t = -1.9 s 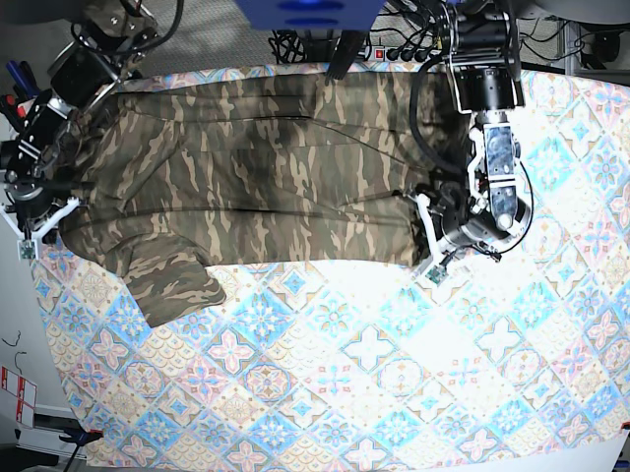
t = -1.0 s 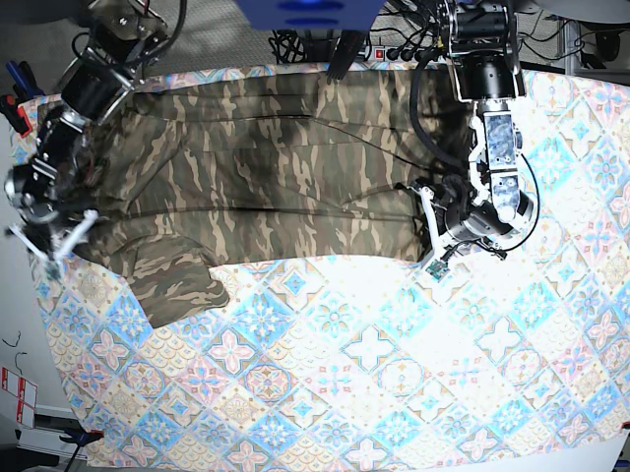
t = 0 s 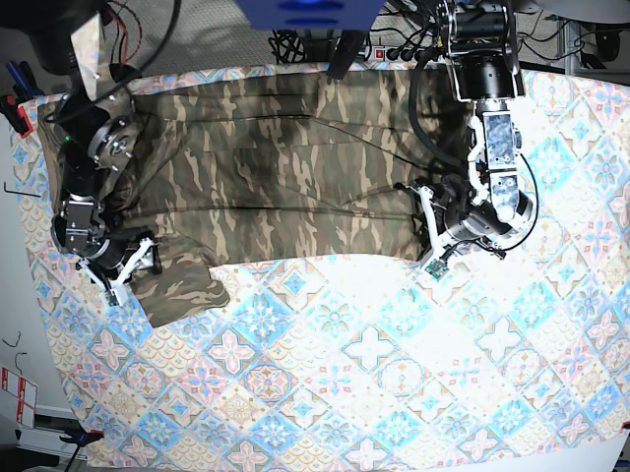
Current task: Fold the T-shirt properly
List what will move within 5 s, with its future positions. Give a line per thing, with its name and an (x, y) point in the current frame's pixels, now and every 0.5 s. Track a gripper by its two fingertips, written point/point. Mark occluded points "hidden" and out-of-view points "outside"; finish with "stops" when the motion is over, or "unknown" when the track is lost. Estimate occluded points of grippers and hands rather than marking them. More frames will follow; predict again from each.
camouflage T-shirt: (252, 176) (252, 176) (252, 176) (252, 176) (250, 176) (248, 174) (256, 162) stops
robot's left gripper: (441, 229)/(440, 228) (441, 223)/(440, 222) (441, 223)/(440, 223) (441, 223)/(440, 223) (441, 223)/(440, 222) (437, 224)/(436, 224) (443, 220)/(441, 220) (461, 210)/(460, 209) stops
robot's right gripper: (155, 261)/(129, 267) (139, 266)/(114, 268) (151, 256)/(126, 259) (154, 255)/(138, 256) (131, 254)/(129, 254) (92, 261)/(90, 261) (62, 222)/(60, 222) (55, 203)/(53, 204) (91, 237)/(64, 246) (118, 234)/(92, 241) (112, 227)/(86, 231)

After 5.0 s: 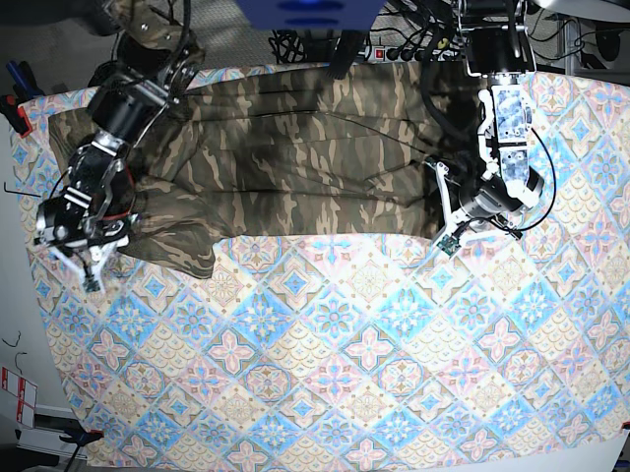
robot's right gripper: (112, 227)/(86, 231) (127, 226)/(100, 230) (156, 222)/(130, 224) (126, 224)/(101, 225) (149, 216)/(128, 219) (118, 229)/(117, 229) (101, 214)/(92, 216) (142, 239)/(109, 244) (146, 229)/(116, 231) (129, 213)/(128, 214) (83, 205)/(82, 205)

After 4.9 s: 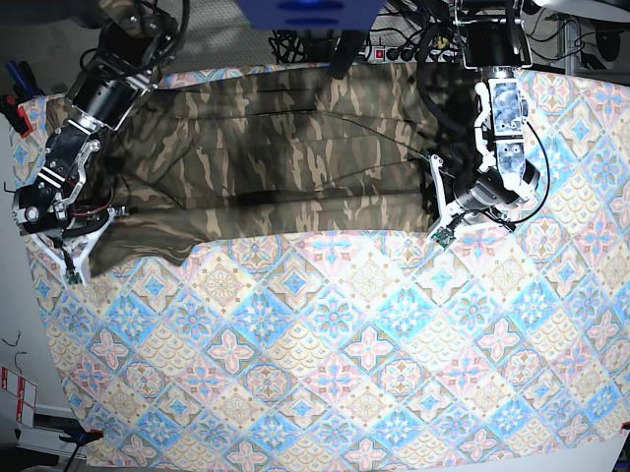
camouflage T-shirt: (256, 157) (268, 141) stops
robot's left gripper: (453, 201)/(452, 200) (461, 185)/(460, 184) (464, 165)/(463, 164) (478, 161)/(458, 144) (476, 142)/(471, 139) (511, 161)/(494, 152) (497, 128)/(476, 118) (486, 138)/(459, 130) (494, 125)/(469, 120) (466, 140)/(444, 137) (432, 137)/(431, 137)
robot's right gripper: (87, 220)/(86, 220) (70, 167)/(69, 167) (77, 122)/(75, 122) (88, 115)/(59, 122) (86, 114)/(58, 121) (87, 116)/(59, 123) (87, 115)/(59, 122) (95, 113)/(67, 121) (94, 116)/(66, 124) stops

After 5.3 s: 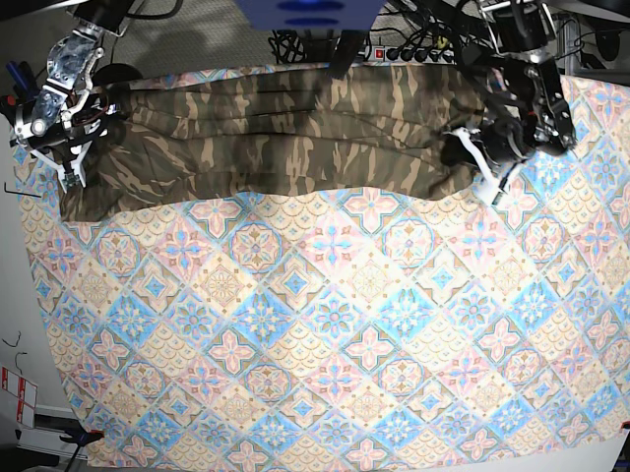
camouflage T-shirt: (268, 137) (273, 145) (273, 152) (247, 151) (232, 148) stops
robot's left gripper: (453, 153)/(452, 153) (498, 196)/(496, 196) (469, 165)/(467, 165) (360, 185)/(359, 183) (272, 166)/(271, 165) (255, 198)/(254, 197) (228, 198)/(222, 188) (197, 247)/(173, 208) (327, 179)/(319, 164) (352, 150)/(340, 134) (358, 154)/(346, 137)
robot's right gripper: (86, 116)/(58, 123) (87, 117)/(58, 125) (80, 113)/(52, 118) (89, 110)/(61, 115) (90, 110)/(61, 115) (90, 110)/(61, 115) (90, 111)/(62, 116) (90, 111)/(61, 117) (89, 131)/(60, 136) (94, 132)/(63, 136) (100, 142)/(67, 139)

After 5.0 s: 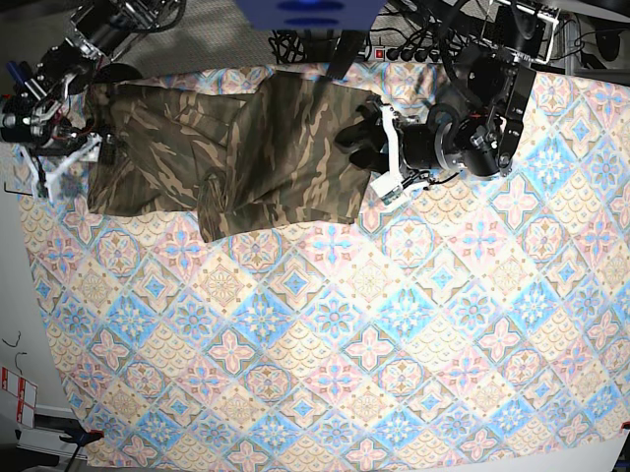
camouflage T-shirt: (232, 153) (232, 153) (232, 153) (232, 153) (238, 149) (234, 163) (211, 186) (203, 195) (209, 199) (227, 200) (248, 194)
robot's left gripper: (360, 153)/(348, 137) (362, 153)/(350, 137) (362, 153)/(350, 136) (362, 154)/(349, 137) (363, 158)/(351, 141) (348, 152)/(335, 136) (303, 166)/(290, 150) (363, 172)/(349, 158) (324, 168)/(311, 156) (292, 165)/(279, 153) (292, 164)/(279, 152)
robot's right gripper: (102, 138)/(69, 133) (102, 147)/(77, 138) (105, 138)/(81, 129) (147, 156)/(123, 150) (161, 132)/(144, 131) (145, 163)/(143, 162) (101, 210)/(98, 209) (115, 214)/(112, 214) (139, 221)/(136, 223) (168, 216)/(165, 219) (254, 180)/(253, 184)

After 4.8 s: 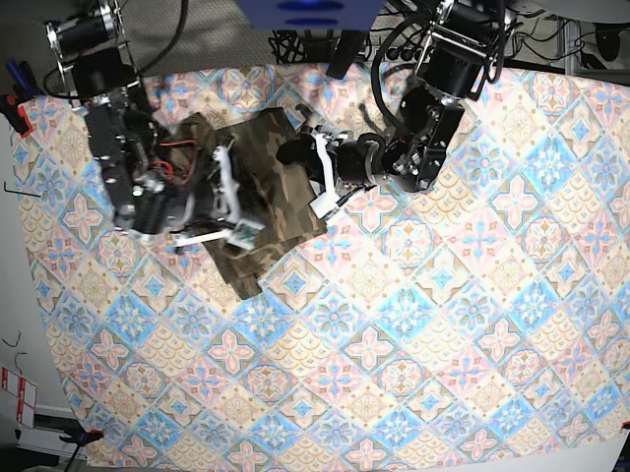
camouflage T-shirt: (246, 197) (252, 191) (256, 187) (256, 187) (257, 186) (259, 185) (260, 185) (261, 186) (259, 187) (261, 243) (261, 243)
robot's left gripper: (290, 164)/(277, 153) (305, 163)/(293, 153) (343, 160)/(331, 152) (335, 154)/(324, 140) (338, 138)/(329, 118) (305, 141)/(304, 139) (283, 143)/(283, 142) (274, 110)/(274, 109) (274, 125)/(274, 125) (318, 180)/(318, 180) (318, 178)/(318, 177)
robot's right gripper: (229, 187)/(227, 190) (271, 157)/(264, 183) (302, 184)/(299, 194) (323, 210)/(321, 217) (320, 225)/(317, 233) (175, 250)/(175, 250) (100, 199)/(100, 200) (98, 191)/(97, 191) (109, 176)/(109, 177) (123, 203)/(122, 203) (175, 225)/(175, 225)

